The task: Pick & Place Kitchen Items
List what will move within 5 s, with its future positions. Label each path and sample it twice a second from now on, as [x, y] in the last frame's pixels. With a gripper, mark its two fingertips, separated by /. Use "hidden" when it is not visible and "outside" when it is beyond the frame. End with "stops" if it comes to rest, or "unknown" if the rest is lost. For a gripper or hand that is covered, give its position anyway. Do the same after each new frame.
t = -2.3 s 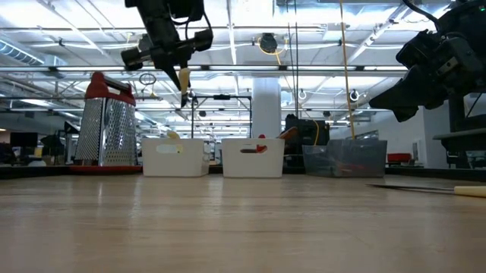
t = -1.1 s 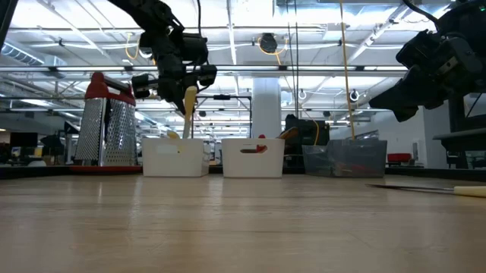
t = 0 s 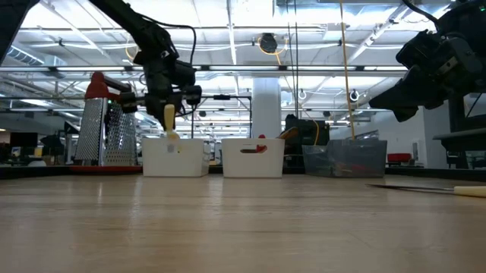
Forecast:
knife with cream handle: [170, 130] [168, 133] [170, 133] [174, 138] [171, 147] [167, 149] stops
robot's left gripper: [166, 127]/[169, 127] [160, 133]/[168, 132] [161, 135]/[168, 134] [171, 136]/[178, 134] [169, 138]/[180, 136] [169, 129]/[188, 124] [178, 89]/[194, 81] [194, 49]/[209, 35] [173, 43]/[185, 28] [140, 51]/[145, 33] [116, 66]/[116, 47]
robot's right gripper: [370, 104]/[370, 104] [370, 104]/[370, 104] [370, 104]/[370, 104] [370, 104]/[370, 104] [370, 104]/[370, 104] [378, 100]/[378, 100] [382, 74]/[382, 74] [384, 44]/[384, 44] [381, 37]/[381, 37] [374, 42]/[374, 42] [391, 58]/[391, 58]

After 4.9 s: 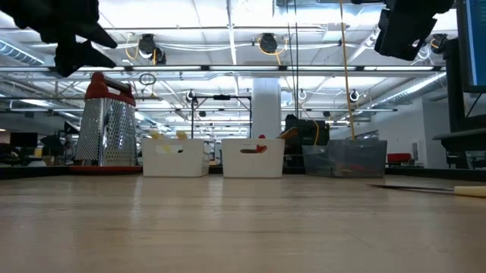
knife with cream handle: [444, 190] [444, 190] [444, 190] [444, 190] [444, 190] [444, 190] [444, 190] [444, 190] [444, 190] [444, 190] [431, 176]
robot's left gripper: [119, 64]/[120, 45] [110, 62]/[108, 44] [109, 65]/[108, 47] [109, 65]/[108, 48] [109, 63]/[105, 45] [106, 52]/[96, 31] [89, 43]/[68, 20] [89, 43]/[69, 20] [88, 43]/[67, 20] [87, 48]/[67, 24] [83, 44]/[60, 19]
robot's right gripper: [384, 56]/[384, 56] [467, 98]/[467, 98] [464, 106]/[464, 107] [458, 95]/[464, 105] [429, 99]/[440, 109] [417, 102]/[429, 111] [433, 140]/[447, 147] [448, 162]/[461, 167] [474, 218]/[484, 215] outside [448, 192]/[450, 191]

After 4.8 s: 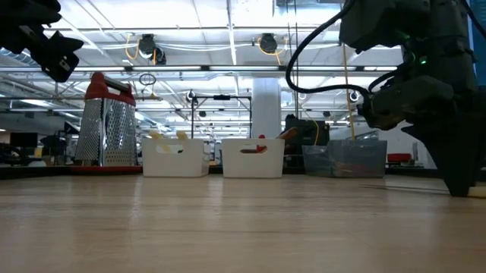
knife with cream handle: [443, 190] [412, 154] [327, 64] [267, 2] hidden hidden hidden [187, 0] stops
robot's left gripper: [83, 45]/[60, 20] [82, 43]/[59, 18] [81, 44]/[58, 18] [79, 42]/[55, 16] [90, 20]/outside outside [146, 2]/outside [168, 6]/outside [195, 8]/outside [204, 11]/outside [218, 11]/outside
robot's right gripper: [473, 214]/[475, 213] [419, 162]/[421, 163] [274, 48]/[276, 52] outside outside outside outside stops

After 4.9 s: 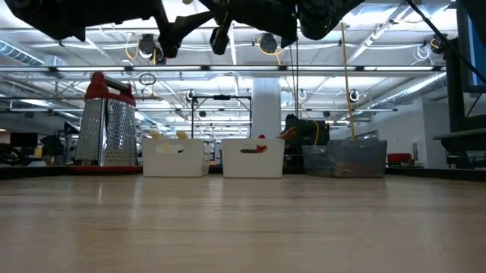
knife with cream handle: [188, 0] [189, 0] [189, 1] [188, 4] [187, 8] [176, 16] [157, 25] [153, 42] [172, 51] [197, 51] [201, 70]
robot's left gripper: [218, 10]/outside [219, 11]/outside outside outside [214, 2]/outside [212, 23]/[211, 19] [187, 37]/[187, 34] [174, 47]/[174, 44] [192, 66]/[193, 64] [227, 36]/[227, 34] [222, 59]/[223, 58]
robot's right gripper: outside outside outside outside outside outside/[186, 9] [192, 4]/[191, 15] [228, 33]/[228, 33] [283, 32]/[283, 33] outside outside

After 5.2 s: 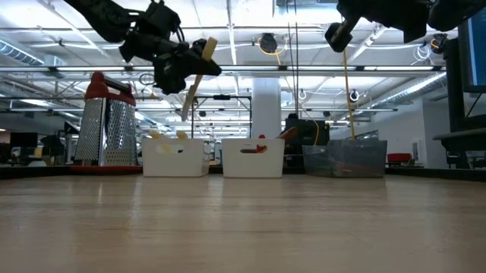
knife with cream handle: [198, 79] [204, 107] [206, 114] [206, 118] [205, 122] [205, 124] [206, 126] [205, 132] [198, 151] stops
robot's left gripper: [220, 73]/[221, 72] [225, 99]/[226, 98] [224, 109]/[225, 107] [221, 113]/[222, 111] [218, 119]/[220, 117] [217, 120]/[219, 118] [215, 125]/[221, 116] [215, 107]/[222, 98] [211, 101]/[217, 93] [208, 36]/[209, 23] outside

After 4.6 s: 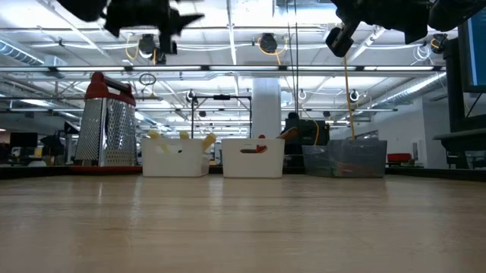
robot's left gripper: [206, 21]/[206, 6] outside outside outside outside [100, 28]/[88, 11] [109, 51]/[99, 36] [112, 73]/[102, 61] stops
robot's right gripper: outside outside [314, 2]/[314, 2] [315, 1]/[314, 2] [336, 10]/[335, 10] [356, 40]/[356, 40] [375, 52]/[375, 53] [376, 67]/[376, 68] [371, 87]/[371, 87] stops

